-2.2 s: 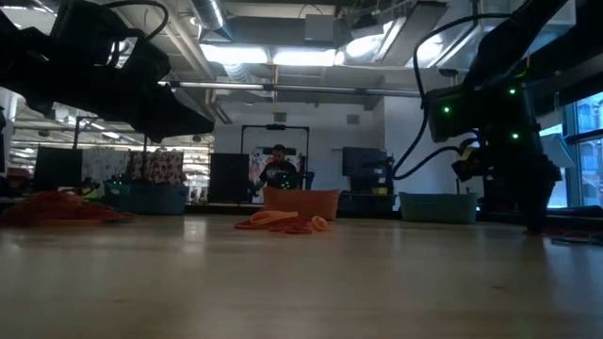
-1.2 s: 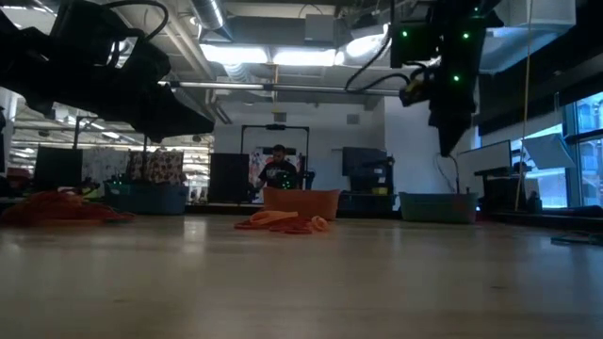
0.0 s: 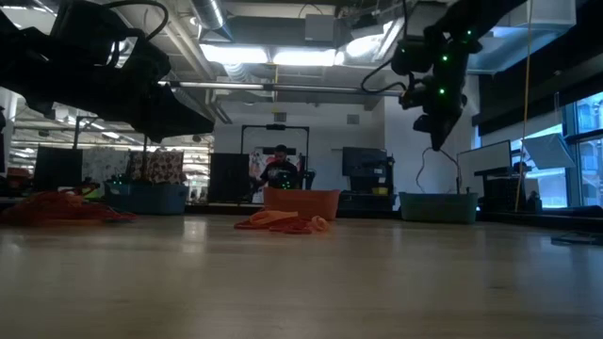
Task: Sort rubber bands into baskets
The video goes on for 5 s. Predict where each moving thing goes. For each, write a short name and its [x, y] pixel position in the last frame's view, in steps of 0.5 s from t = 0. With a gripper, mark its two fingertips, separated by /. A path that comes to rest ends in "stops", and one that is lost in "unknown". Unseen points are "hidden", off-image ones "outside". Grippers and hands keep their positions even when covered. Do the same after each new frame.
red rubber band: [439, 171] [443, 179] [433, 185] hidden hidden hidden hidden hidden hidden hidden hidden
robot's right gripper: [437, 148]/[438, 147] [438, 160]/[438, 160] [427, 166]/[427, 166] [428, 173]/[434, 169] [442, 159]/[448, 156] [462, 151]/[465, 151] [502, 151]/[502, 153] [561, 198]/[563, 195] [570, 220]/[573, 213] [588, 233]/[588, 225] [593, 241]/[593, 240]

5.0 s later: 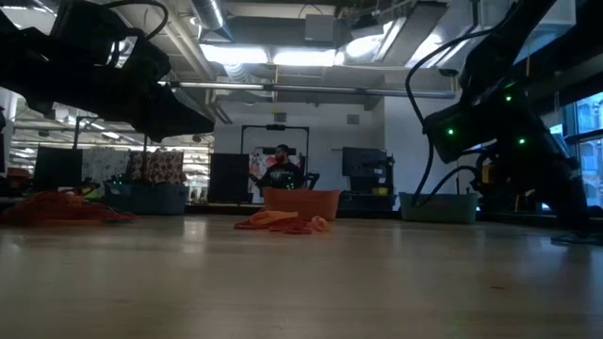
red rubber band: [584, 235] [554, 229] [490, 220] [460, 205] [433, 203] [421, 222] stops
robot's right gripper: [593, 241]/[593, 240] [522, 217]/[522, 217] [461, 194]/[461, 194] [434, 173]/[434, 173] [420, 154]/[420, 154] [424, 153]/[424, 153] [425, 134]/[425, 134] [420, 148]/[420, 147] [407, 160]/[413, 161] [400, 170]/[407, 172] [404, 194]/[413, 193]

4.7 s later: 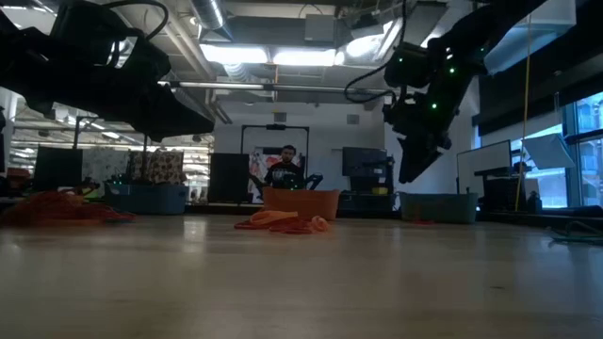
red rubber band: [421, 222] [421, 222] [421, 222] [421, 222] [421, 217] [417, 186] [429, 171] [442, 186] hidden hidden hidden
robot's right gripper: [402, 180]/[409, 180] [410, 205]/[419, 202] [417, 223]/[426, 218] [420, 225]/[423, 224] [420, 213]/[420, 213] [415, 164]/[415, 164] [434, 133]/[435, 133] [446, 164]/[447, 163] [428, 172]/[437, 171] [367, 150]/[371, 154] [340, 184]/[340, 186]

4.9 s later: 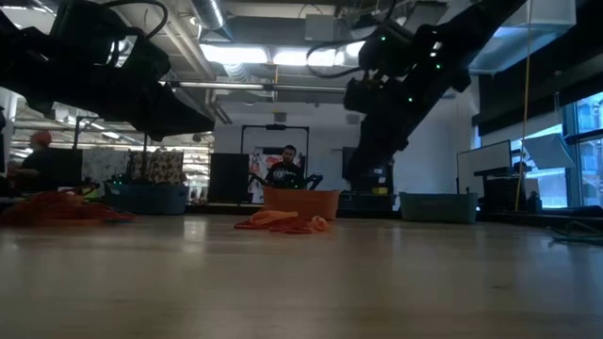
tangled red rubber band: [320, 223] [320, 223] [320, 223] [320, 223] [320, 223] [320, 223] [320, 223] [345, 203] [375, 177] [408, 165] [427, 169]
robot's right gripper: [345, 178]/[345, 180] [307, 194]/[309, 195] [314, 203]/[321, 203] [320, 218]/[322, 217] [326, 201]/[326, 201] [321, 214]/[325, 214] [328, 220]/[328, 220] [346, 196]/[346, 195] [378, 164]/[378, 163] [421, 142]/[421, 142] [434, 154]/[435, 154]

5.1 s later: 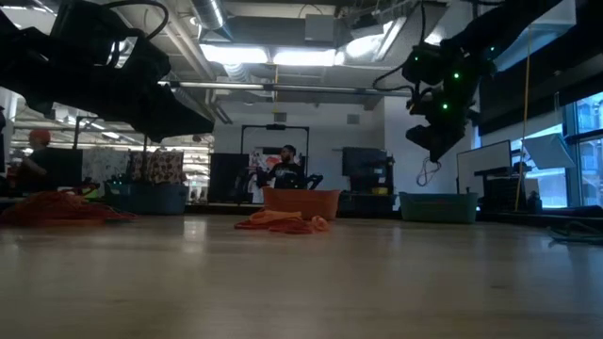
red rubber band: [303, 224] [303, 224] [303, 224] [303, 224] [303, 224] [303, 224] [303, 224] [303, 224] [303, 224] [318, 219] [345, 207]
robot's right gripper: [435, 159]/[435, 159] [434, 176]/[441, 173] [390, 162]/[400, 162] [352, 135]/[359, 139] [320, 154]/[324, 159] [306, 201]/[314, 203] [306, 222]/[315, 222] [310, 226]/[315, 225] [312, 226]/[312, 226] [334, 208]/[334, 208] [347, 192]/[347, 192]

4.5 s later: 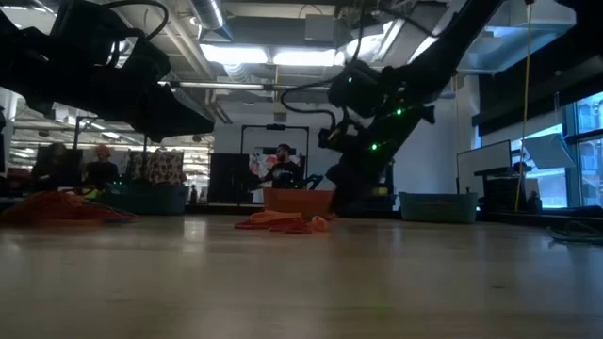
red rubber band: [318, 219] [345, 207] [371, 195] [395, 186] [404, 188] [410, 187] [421, 174] [425, 163] hidden hidden hidden
robot's right gripper: [334, 208]/[334, 208] [347, 192]/[347, 192] [380, 161]/[380, 161] [402, 150]/[402, 150] [411, 154]/[411, 154] [414, 156]/[414, 156] [420, 137]/[420, 137] [427, 126]/[427, 126] [434, 141]/[434, 141] [439, 170]/[443, 167] [389, 156]/[397, 160]

